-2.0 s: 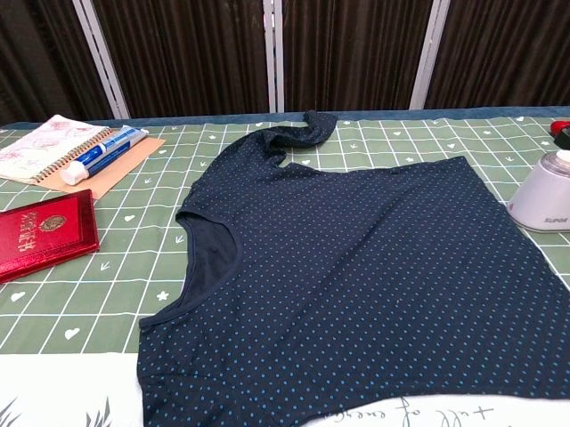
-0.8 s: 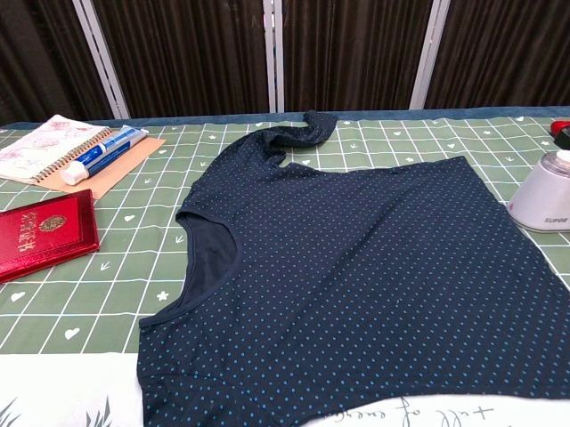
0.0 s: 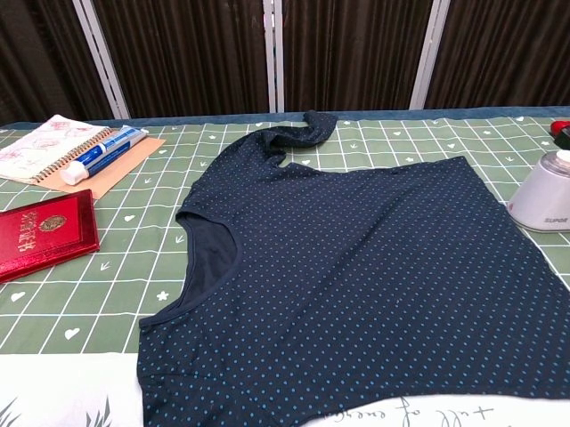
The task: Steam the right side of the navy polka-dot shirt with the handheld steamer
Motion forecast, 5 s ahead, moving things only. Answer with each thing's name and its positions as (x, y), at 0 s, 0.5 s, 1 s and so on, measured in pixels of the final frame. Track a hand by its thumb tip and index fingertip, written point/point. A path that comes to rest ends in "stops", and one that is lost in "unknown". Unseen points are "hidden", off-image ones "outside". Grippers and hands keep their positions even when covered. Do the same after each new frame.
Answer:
white handheld steamer: (564, 191) (563, 191) (562, 188) (564, 154) (499, 150) (411, 196) (354, 260) (390, 255) (458, 235) (442, 251) (410, 315)
five-fingered robot hand: outside outside outside outside (498, 159)/(479, 120) (442, 191)/(418, 156) (385, 245)/(356, 217) (420, 242)/(389, 216) (488, 225)/(459, 199) (476, 241)/(445, 213) (454, 293)/(407, 268)

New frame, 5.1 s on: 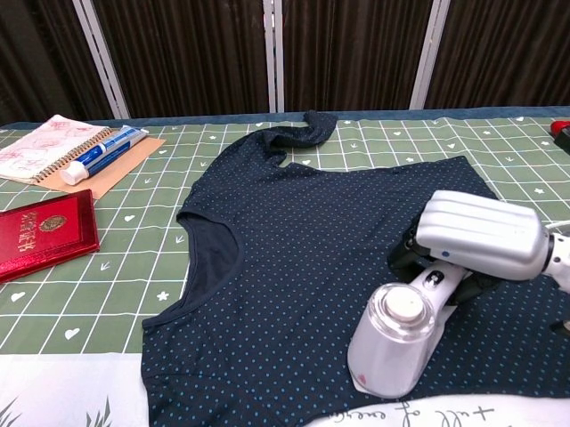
white handheld steamer: (405, 325) (445, 302) (504, 245) (482, 263) (434, 307) (465, 294) (504, 273) (475, 289) (446, 294) (490, 215) (552, 181)
five-fingered robot hand: (451, 301)/(402, 276) (489, 282)/(445, 255) (543, 235)/(511, 206) (522, 251)/(487, 222) (478, 289)/(434, 262) (507, 278)/(465, 248) (544, 265)/(508, 232) (517, 279)/(479, 246) (491, 278)/(450, 247) (515, 210)/(484, 180) outside

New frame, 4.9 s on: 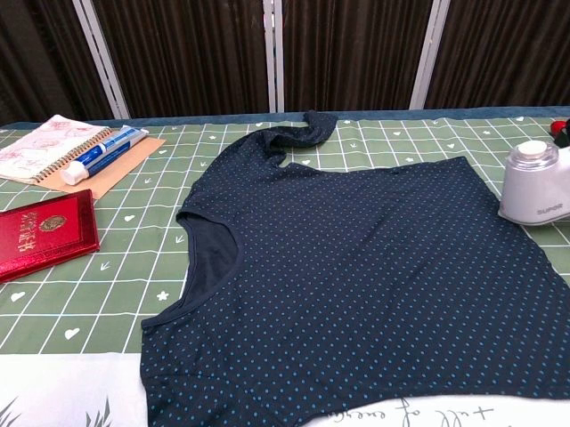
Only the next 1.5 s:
white handheld steamer: (549, 181) (564, 183) (568, 195) (568, 203)

